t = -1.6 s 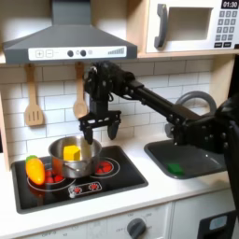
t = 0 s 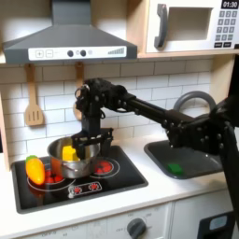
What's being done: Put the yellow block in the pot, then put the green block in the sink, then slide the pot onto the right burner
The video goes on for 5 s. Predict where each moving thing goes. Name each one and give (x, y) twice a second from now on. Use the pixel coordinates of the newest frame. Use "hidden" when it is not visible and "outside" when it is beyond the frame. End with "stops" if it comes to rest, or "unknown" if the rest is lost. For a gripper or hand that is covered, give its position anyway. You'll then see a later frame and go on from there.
silver pot: (74, 157) (71, 157) (69, 160) (67, 165) (75, 163) (87, 160) (94, 159) (98, 157) (100, 157) stops
yellow block: (71, 154) (68, 154) (65, 157) (63, 162) (70, 160) (82, 157) (88, 156) (93, 154) (95, 154) stops
orange toy carrot: (35, 170) (35, 170) (33, 171) (28, 171) (29, 171) (34, 170) stops
gripper: (93, 153) (91, 156) (92, 159) (94, 159) (101, 157) (113, 155) (120, 154) (123, 153) (126, 154) (129, 148) (132, 139)

